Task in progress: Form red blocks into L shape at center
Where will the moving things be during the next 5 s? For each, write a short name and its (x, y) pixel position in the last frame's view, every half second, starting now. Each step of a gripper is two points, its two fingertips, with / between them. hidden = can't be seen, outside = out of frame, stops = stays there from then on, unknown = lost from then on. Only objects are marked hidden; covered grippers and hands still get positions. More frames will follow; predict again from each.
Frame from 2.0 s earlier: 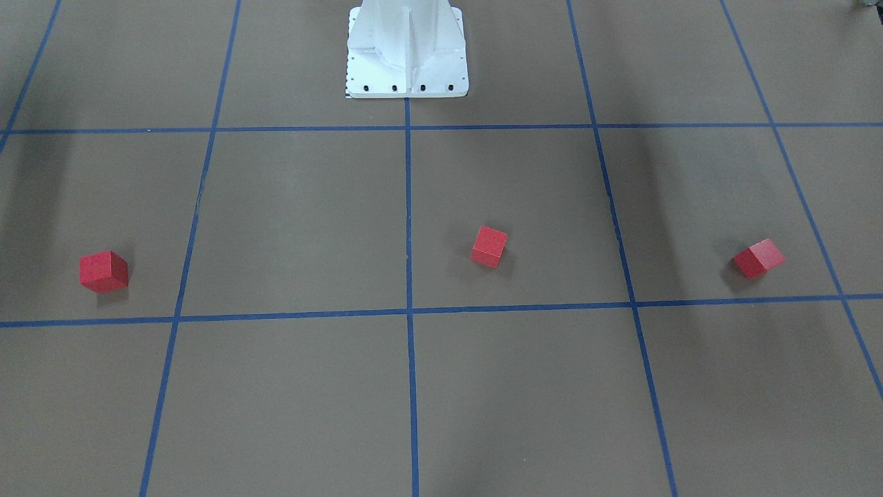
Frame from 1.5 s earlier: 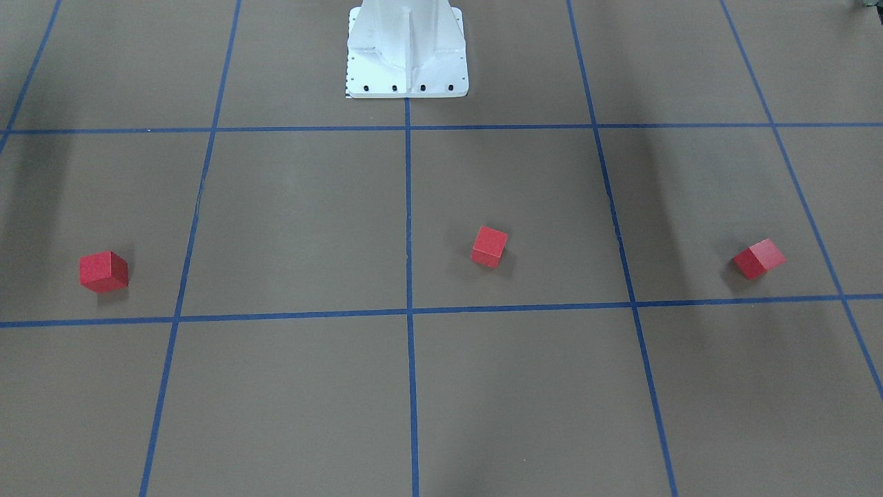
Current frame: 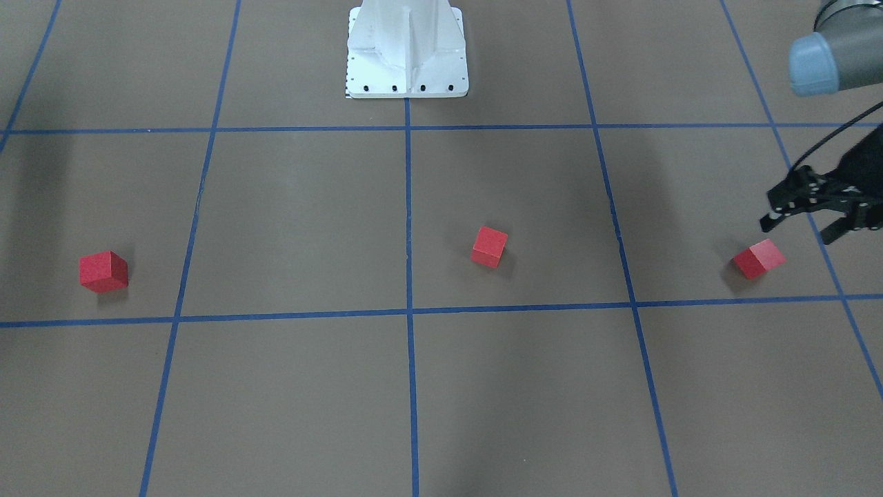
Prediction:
red cube block: (488, 247) (488, 247) (488, 247) (488, 247) (488, 247) (475, 249) (455, 252) (434, 260) (421, 264) stops
robot's left gripper: (756, 236)/(702, 226) (583, 233)/(530, 222) (528, 243)/(478, 231) (513, 251)/(467, 238) (511, 250)/(466, 238) (503, 254)/(471, 246) (476, 254)/(448, 249) (439, 268)/(410, 267) (436, 270)/(406, 269) (432, 266)/(403, 265) (429, 264)/(400, 264)

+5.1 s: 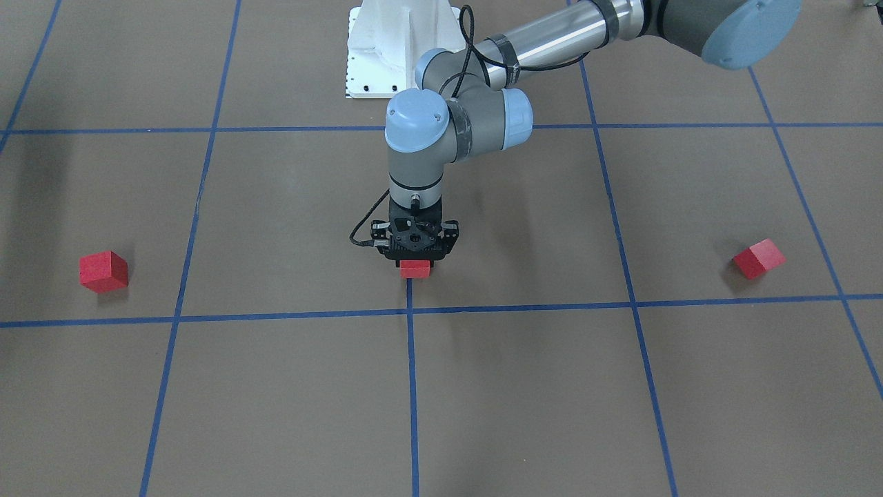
red cube block: (103, 272) (103, 272) (103, 272) (103, 272) (104, 272) (107, 271) (114, 269) (184, 230) (259, 224) (335, 219) (410, 214)
robot's left gripper: (428, 264)/(398, 264) (434, 265)/(385, 263) (468, 281)/(414, 281) (547, 287)/(493, 286) (564, 288)/(510, 286) (565, 288)/(511, 287) (573, 289)/(518, 288) (656, 277)/(601, 274) (771, 268)/(714, 261) (806, 268)/(749, 261) (807, 270)/(750, 263)
robot's right gripper: outside outside outside (75, 237)/(17, 252) (116, 253)/(62, 265) (127, 259)/(74, 270) (126, 261)/(95, 268) (196, 222)/(162, 230) (349, 174)/(317, 180) (423, 195)/(394, 198) (424, 208)/(396, 210)

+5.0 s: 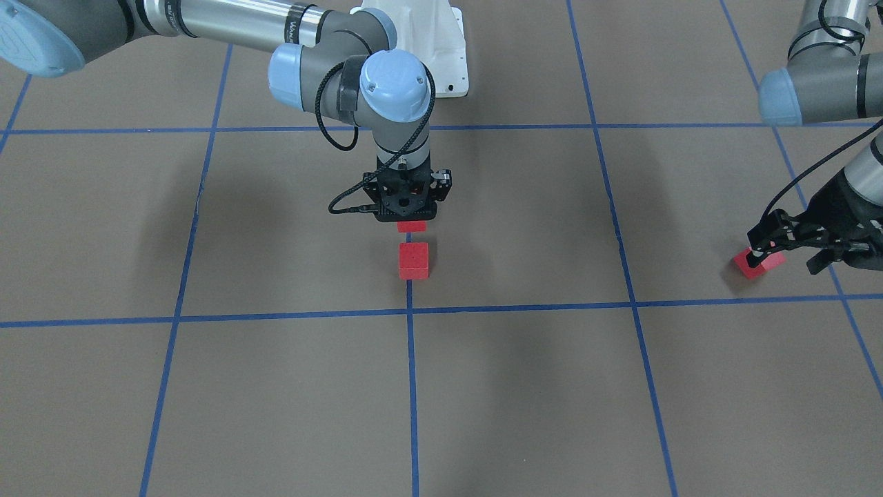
red cube block: (411, 214) (412, 220) (413, 226) (414, 231) stops
robot's left gripper: (807, 270)/(750, 263) (807, 270)/(750, 263) (807, 270)/(751, 263) (807, 269)/(750, 263) (807, 270)/(751, 264) (807, 270)/(751, 264) (807, 270)/(750, 264) (814, 271)/(757, 265) (844, 265)/(788, 258) (853, 245)/(806, 250) (806, 248)/(768, 262)
robot's right gripper: (424, 209)/(396, 210) (422, 218)/(395, 219) (425, 225)/(398, 226) (428, 228)/(400, 229) (427, 230)/(399, 231) (425, 232)/(398, 233) (427, 233)/(394, 234) (435, 232)/(387, 234) (422, 237)/(370, 238) (357, 251)/(299, 254) (312, 262)/(252, 267)

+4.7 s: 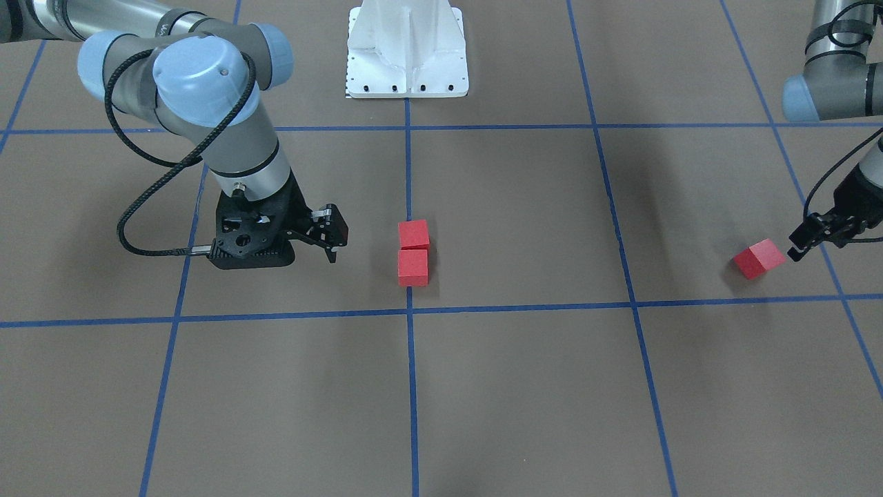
red cube block: (757, 258) (759, 258) (760, 258) (760, 258) (695, 265) (630, 271) (556, 273) (490, 271) (472, 265) (459, 262) (448, 262)
robot's left gripper: (838, 245)/(796, 256) (794, 247)/(755, 262) (776, 246)/(739, 259) (764, 252)/(742, 260) (741, 269)/(719, 281) (649, 271)/(633, 292) (537, 253)/(530, 279) (477, 263)/(475, 289) (462, 259)/(464, 285) (446, 253)/(447, 279) (438, 254)/(439, 280)
robot's right gripper: (332, 258)/(273, 261) (305, 263)/(244, 269) (300, 262)/(240, 269) (297, 264)/(238, 271) (276, 272)/(215, 278) (223, 289)/(159, 296) (198, 278)/(135, 287) (192, 270)/(129, 279) stops

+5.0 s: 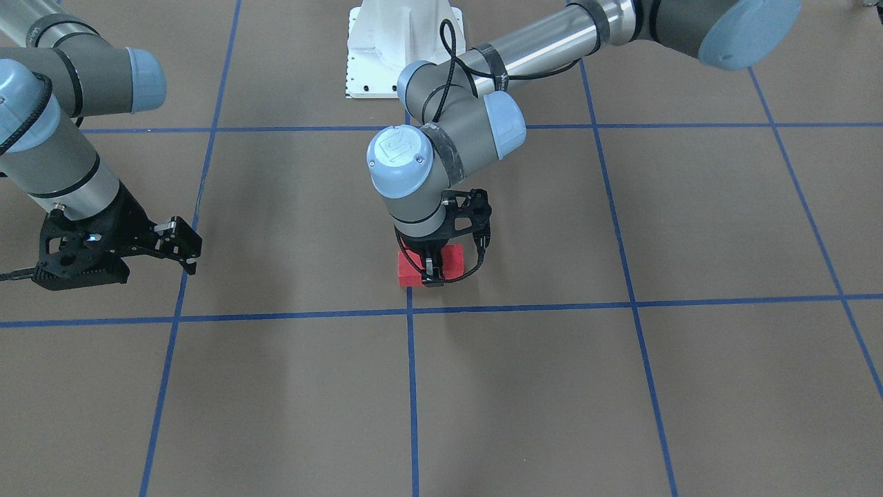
robot's left gripper: (438, 254)/(439, 280) (437, 252)/(437, 277) (436, 252)/(436, 277) (434, 251)/(434, 277) (434, 252)/(434, 277) (435, 243)/(434, 283) (445, 242)/(443, 287) (495, 233)/(489, 279) (618, 260)/(591, 302) (749, 274)/(699, 295) outside/(830, 230)
robot's right gripper: (192, 270)/(129, 278) (192, 270)/(129, 278) (192, 271)/(129, 279) (192, 271)/(130, 279) (192, 271)/(130, 279) (193, 271)/(130, 279) (195, 271)/(132, 279) (196, 270)/(133, 279) (143, 279)/(76, 284) (8, 272)/outside outside

